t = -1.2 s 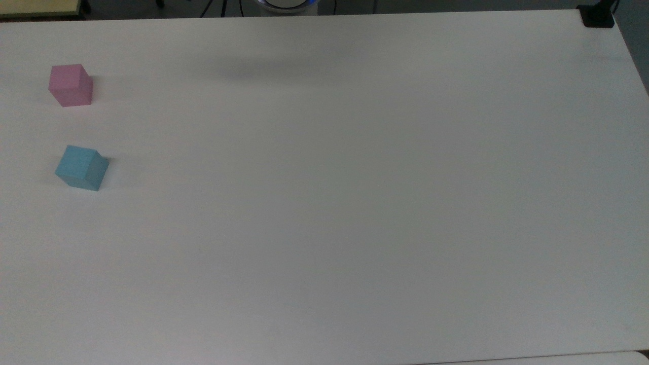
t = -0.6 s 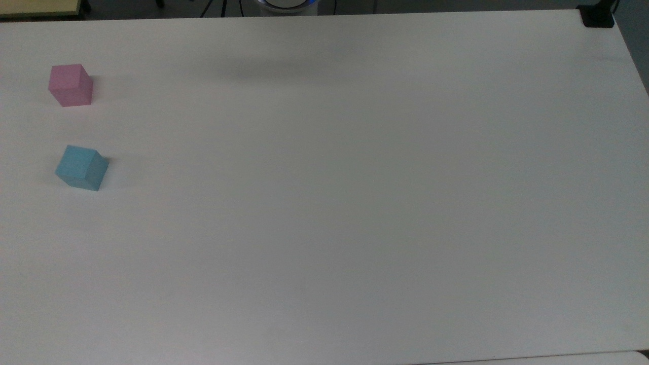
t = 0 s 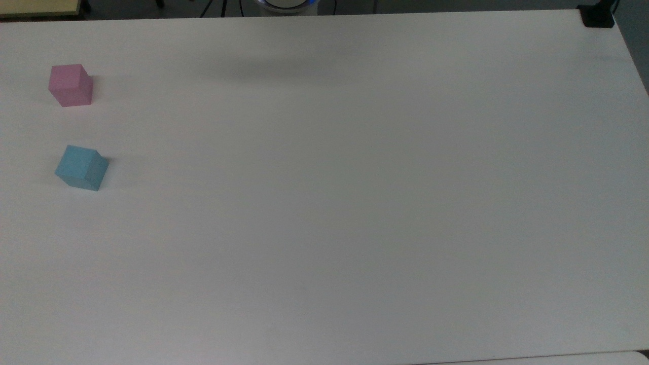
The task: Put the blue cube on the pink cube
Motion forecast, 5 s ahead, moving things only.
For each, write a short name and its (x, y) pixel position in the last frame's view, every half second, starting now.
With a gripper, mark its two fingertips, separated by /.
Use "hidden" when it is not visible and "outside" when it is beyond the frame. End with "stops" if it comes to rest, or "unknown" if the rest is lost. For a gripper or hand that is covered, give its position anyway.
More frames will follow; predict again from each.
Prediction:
blue cube: (82, 167) (82, 167) (82, 167) (82, 167) (82, 167) (82, 167) (71, 160) (49, 136) (43, 76) (54, 49) (51, 56)
black robot gripper: outside outside (57, 66)/(112, 82) (62, 136)/(109, 152) (64, 149)/(108, 165) (56, 155)/(99, 173) (48, 159)/(82, 177) (33, 136)/(57, 154) (28, 77)/(56, 92) (39, 52)/(70, 63) (34, 62)/(67, 70)

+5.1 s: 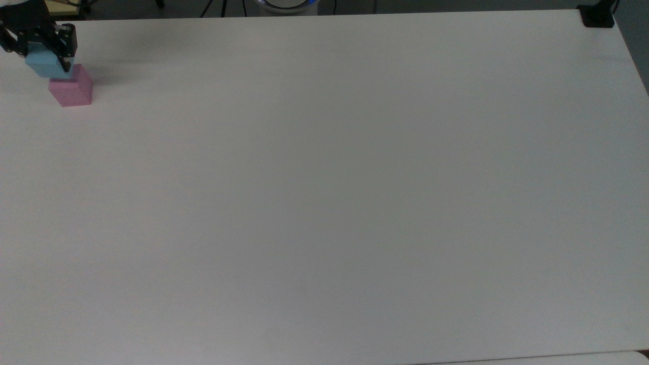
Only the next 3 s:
black robot gripper: (33, 63)/(67, 71) (27, 68)/(76, 72) (19, 53)/(70, 56) outside outside outside (151, 12)/(213, 20)

